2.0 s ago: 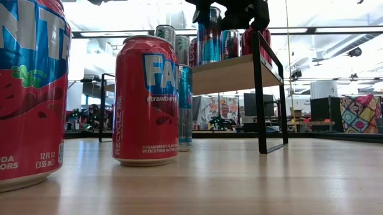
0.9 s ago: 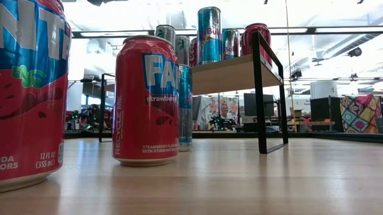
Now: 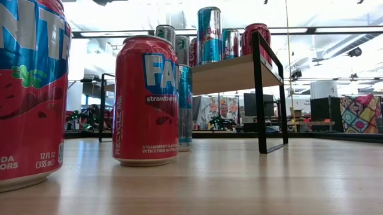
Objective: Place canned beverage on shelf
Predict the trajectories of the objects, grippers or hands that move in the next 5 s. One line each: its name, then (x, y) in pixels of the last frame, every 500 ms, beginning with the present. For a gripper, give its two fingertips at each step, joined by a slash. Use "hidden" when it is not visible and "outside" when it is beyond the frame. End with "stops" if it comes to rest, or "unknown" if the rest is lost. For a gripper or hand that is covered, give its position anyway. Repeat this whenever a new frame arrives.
blue and silver Red Bull can: (209, 37) (209, 37) (209, 37) (209, 37) (210, 37) (211, 39) (212, 39) (212, 40) (213, 40) stops
robot's left gripper: outside outside outside (201, 20)/(201, 20) (199, 35)/(199, 35) (198, 43)/(198, 43) (195, 46)/(195, 46) (202, 38)/(202, 38) (203, 40)/(203, 40) stops

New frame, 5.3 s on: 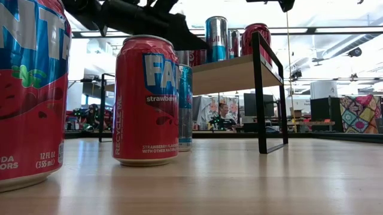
robot's left gripper: (207, 46)/(207, 46) (211, 46)/(211, 46) (211, 48)/(211, 48) (212, 48)/(212, 48) (208, 43)/(208, 43) outside outside outside outside outside outside
robot's right gripper: outside outside outside outside outside outside outside outside (340, 33)/(340, 34) (350, 19)/(349, 19) outside

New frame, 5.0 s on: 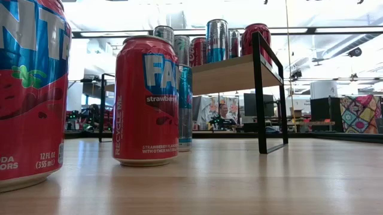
red strawberry Fanta can: (29, 92) (29, 92) (29, 92) (29, 92) (29, 92) (31, 92) (31, 67) (62, 18) (109, 9) (117, 29) (124, 47)
robot's left gripper: outside outside outside outside (62, 17)/outside (62, 55)/outside (61, 46)/outside outside outside (128, 14)/(114, 14) (135, 35)/(124, 33)

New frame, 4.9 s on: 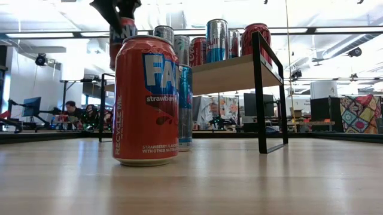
red strawberry Fanta can: (123, 45) (129, 52) (135, 59) hidden hidden hidden hidden hidden hidden hidden hidden
robot's left gripper: (133, 34)/(121, 33) (137, 43)/(126, 40) (140, 52)/(130, 48) (142, 53)/(131, 49) (142, 54)/(131, 50) (142, 55)/(131, 51) (141, 55)/(129, 51) (138, 49)/(126, 46) (138, 20)/(136, 8) (126, 25)/(124, 9) (117, 48)/(117, 47)

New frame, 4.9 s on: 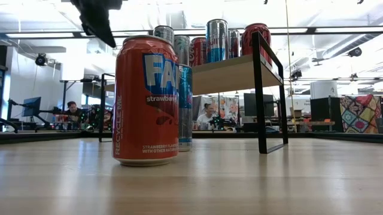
robot's left gripper: (114, 47)/(114, 46) (120, 51)/(120, 51) (124, 50)/(124, 50) (129, 47)/(129, 47) (119, 45)/(119, 45) (128, 52)/(128, 52) (126, 53)/(126, 53) (128, 50)/(128, 50) (132, 50)/(132, 50) (124, 51)/(124, 51) (133, 21)/(133, 21)

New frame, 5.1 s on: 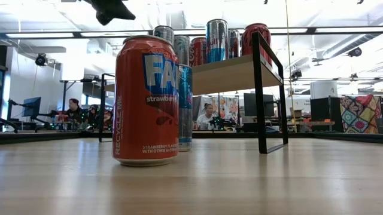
robot's left gripper: (134, 18)/(134, 18) outside outside outside outside outside outside outside outside outside outside

